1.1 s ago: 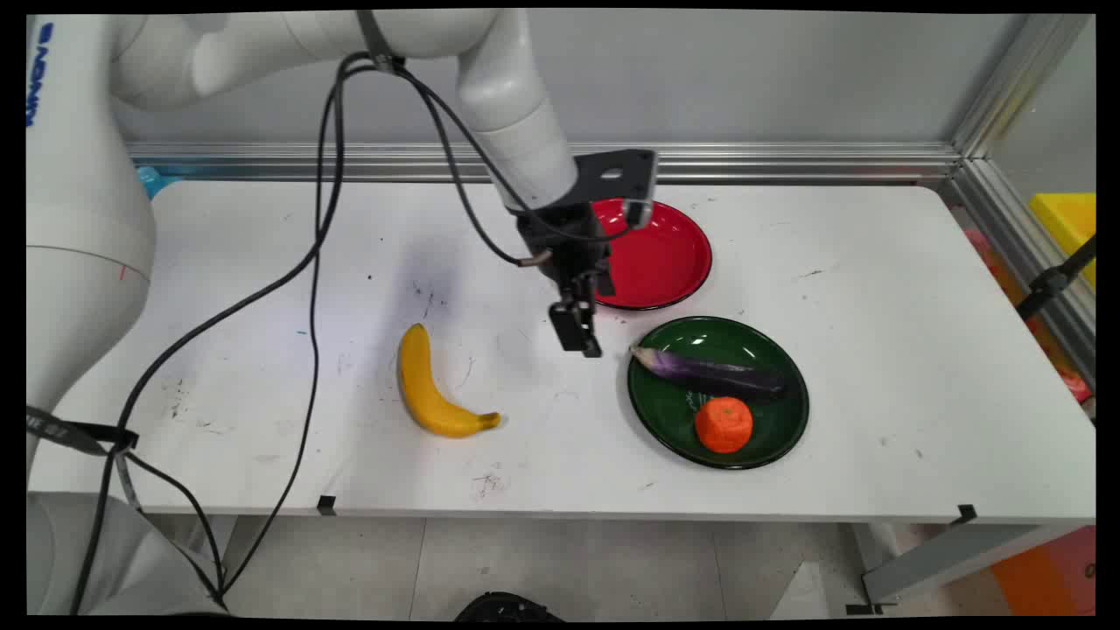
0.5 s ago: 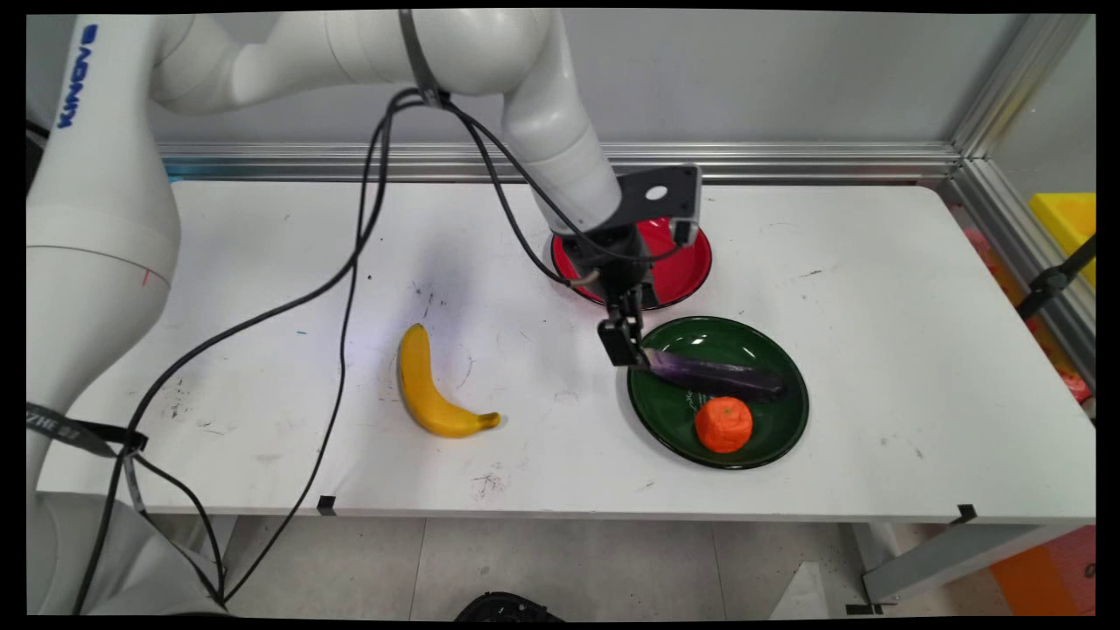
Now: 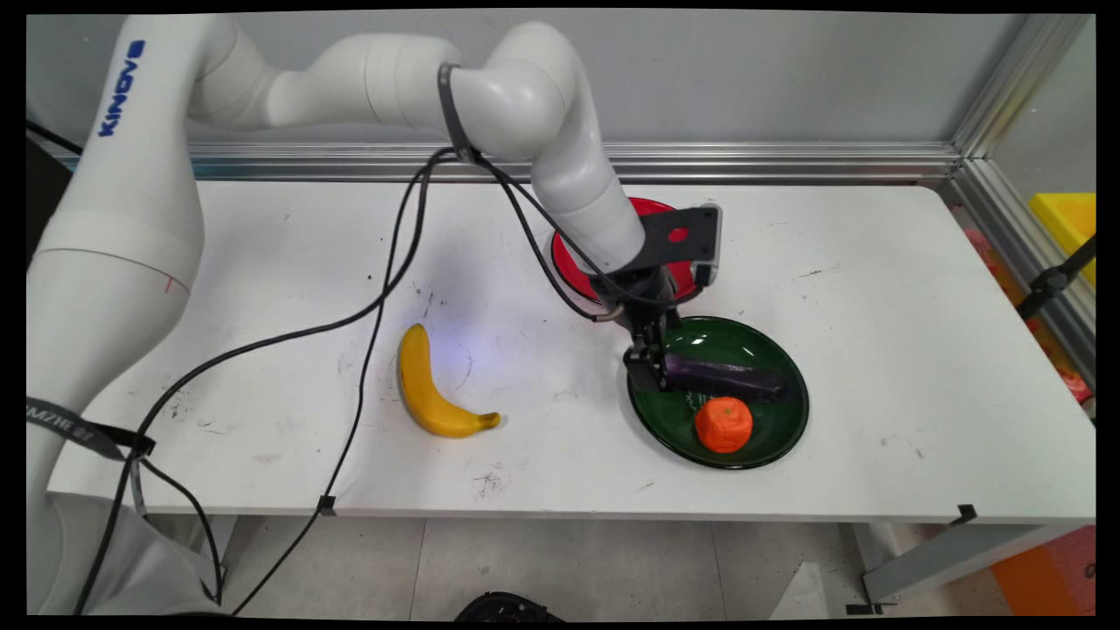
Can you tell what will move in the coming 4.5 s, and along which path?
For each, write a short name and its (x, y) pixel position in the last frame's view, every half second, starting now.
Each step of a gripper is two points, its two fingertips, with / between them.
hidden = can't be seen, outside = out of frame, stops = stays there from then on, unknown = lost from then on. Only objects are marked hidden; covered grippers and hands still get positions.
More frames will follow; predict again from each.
purple eggplant: (711, 374) (711, 374) (712, 371) (725, 340) (714, 290) (687, 248) (658, 225) (646, 223) (638, 226) (633, 227)
robot gripper: (644, 389)/(663, 367) (664, 395)/(676, 367) (676, 384)/(683, 360) (689, 352)/(696, 331) (678, 302)/(685, 282) (653, 258)/(662, 241) (628, 236)/(637, 218) (616, 233)/(624, 215) (609, 235)/(616, 217) (604, 236)/(611, 219)

